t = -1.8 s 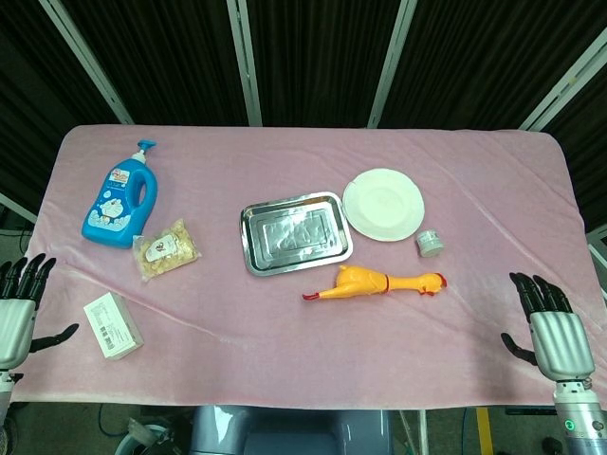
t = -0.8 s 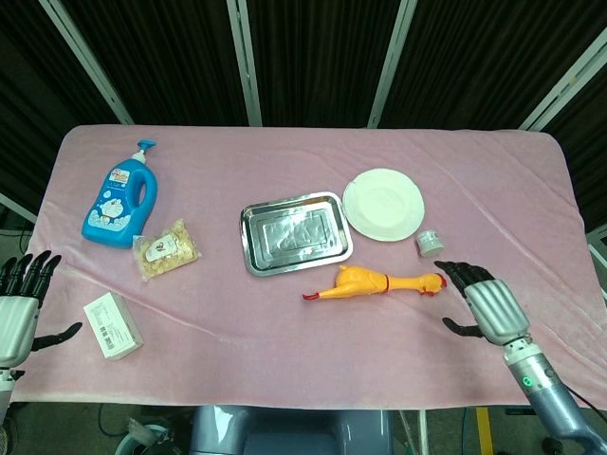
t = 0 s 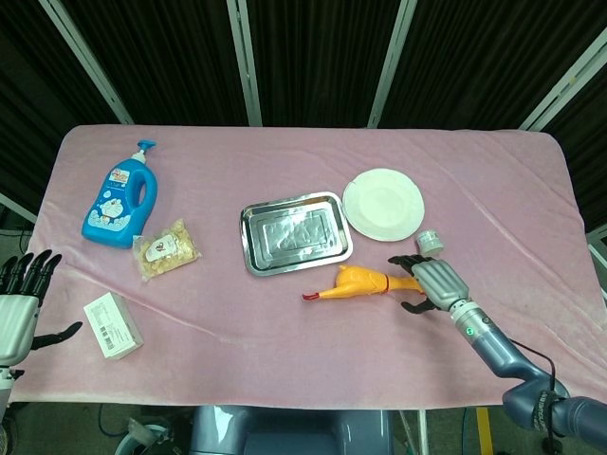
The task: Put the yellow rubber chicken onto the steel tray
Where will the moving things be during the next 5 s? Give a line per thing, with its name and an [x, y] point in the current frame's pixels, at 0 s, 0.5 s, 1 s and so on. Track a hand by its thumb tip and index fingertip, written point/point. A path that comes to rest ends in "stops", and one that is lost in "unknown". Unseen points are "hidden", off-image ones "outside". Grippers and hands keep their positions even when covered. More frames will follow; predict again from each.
yellow rubber chicken: [373, 283] [373, 283] [370, 284] [367, 286] [362, 292] [349, 297] [332, 294] [323, 294] stops
left robot hand: [82, 323]/[62, 255] [79, 325]/[58, 258] [76, 328]/[53, 261] [72, 331]/[48, 264] [85, 330]/[66, 265] [140, 323]/[135, 261] [219, 322]/[227, 258] [267, 320]/[277, 260] [291, 316]/[299, 262] [297, 310]/[303, 265] [301, 306]/[305, 271]
right robot hand: [401, 303]/[388, 261] [398, 300]/[389, 272] [390, 300]/[383, 276] [385, 298]/[379, 277] [380, 301]/[377, 283] [369, 308]/[366, 289] [352, 307]/[349, 287] [343, 307]/[340, 287] [339, 309]/[336, 288] stops

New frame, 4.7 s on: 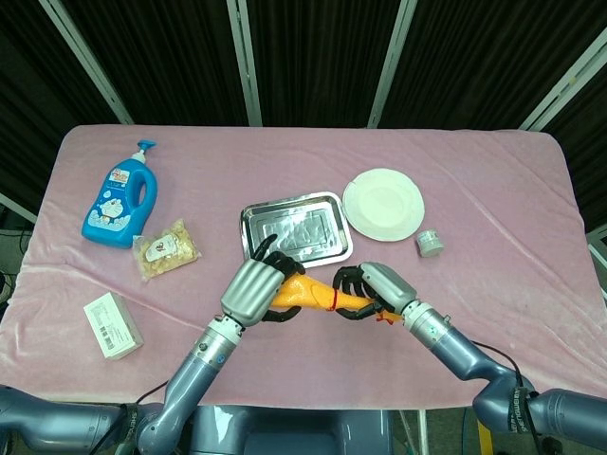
yellow rubber chicken: [319, 297] [320, 296] [317, 293] [317, 294] [318, 293] [319, 290] [320, 289] [318, 291] [317, 292] [320, 290] [328, 285]
left robot hand: [301, 307]/[304, 271] [302, 305]/[305, 271] [297, 307]/[305, 247] [299, 304]/[303, 264] [300, 303]/[305, 269] [299, 299]/[303, 256] [300, 308]/[302, 254] [301, 306]/[300, 262] [301, 302]/[299, 268] [298, 304]/[298, 257] [286, 307]/[289, 239]
right robot hand: [337, 310]/[334, 289] [339, 309]/[336, 288] [342, 306]/[345, 288] [344, 306]/[346, 288] [345, 307]/[346, 289] [346, 303]/[348, 286] [348, 301]/[350, 285] [347, 302]/[348, 285] [345, 304]/[346, 287] [347, 304]/[348, 286] [355, 299]/[356, 282]

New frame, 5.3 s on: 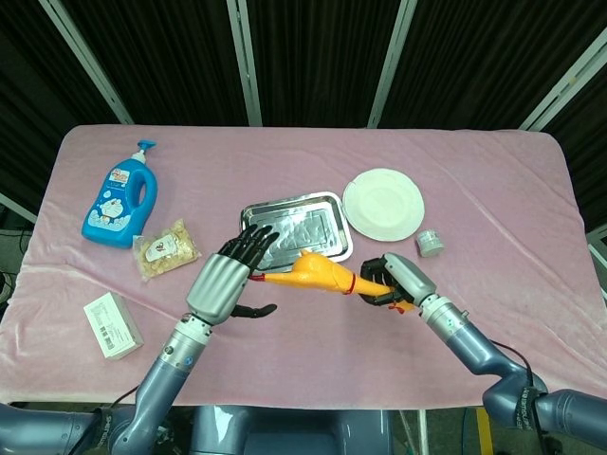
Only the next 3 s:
yellow rubber chicken: [335, 279] [329, 255] [307, 242] [294, 238] [291, 236] [298, 240] [300, 242]
left robot hand: [276, 306]/[279, 234] [223, 303]/[215, 230] [186, 302]/[173, 231] [181, 303]/[168, 234] [178, 302]/[165, 234] [176, 301]/[162, 233] [146, 289]/[128, 223]
right robot hand: [360, 295]/[362, 278] [356, 270]/[358, 254] [336, 255]/[337, 239] [322, 248]/[323, 233] [319, 246]/[318, 230] [318, 251]/[312, 208] [351, 228]/[347, 194]

